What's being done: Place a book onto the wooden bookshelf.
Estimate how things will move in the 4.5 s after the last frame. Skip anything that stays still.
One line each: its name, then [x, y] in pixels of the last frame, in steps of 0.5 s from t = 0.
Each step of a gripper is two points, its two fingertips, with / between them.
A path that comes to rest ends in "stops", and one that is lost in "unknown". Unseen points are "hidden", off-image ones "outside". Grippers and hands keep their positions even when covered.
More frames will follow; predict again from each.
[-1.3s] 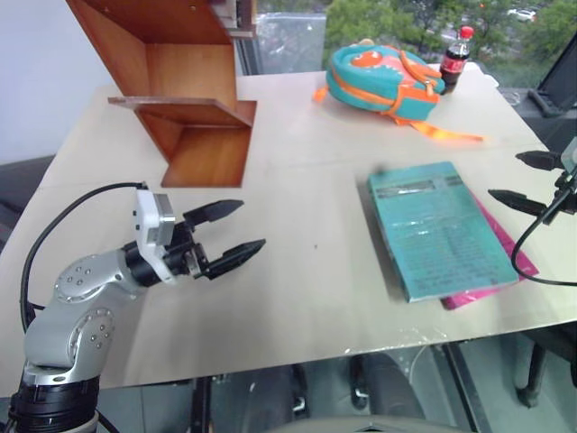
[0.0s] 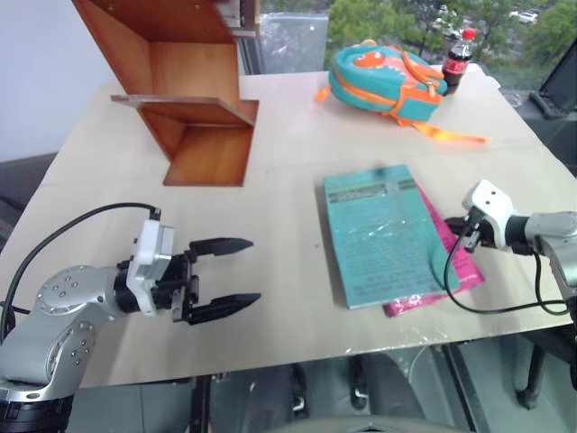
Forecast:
teal book: [385, 235] [391, 236] [395, 237] [400, 239] [401, 238] [379, 125] [356, 13] [244, 66] [225, 78] [223, 78]
pink book: [406, 240] [412, 244] [416, 246] [420, 249] [422, 251] [421, 250] stops
left gripper: [253, 244]/[261, 295] [288, 235]/[291, 266] [332, 226]/[326, 235] [359, 232]/[352, 239] [377, 236]/[371, 241] [344, 122]/[339, 131] [311, 7]/[308, 22] [261, 62]/[258, 70] [240, 65]/[247, 93] [184, 58]/[210, 112]
right gripper: [435, 221]/[432, 229] [451, 229]/[440, 257] [462, 236]/[441, 290] [458, 231]/[432, 284] [454, 227]/[425, 279] [443, 209]/[416, 258] [431, 191]/[407, 238] [425, 124]/[395, 177] [412, 115]/[382, 170] [412, 132]/[387, 182]

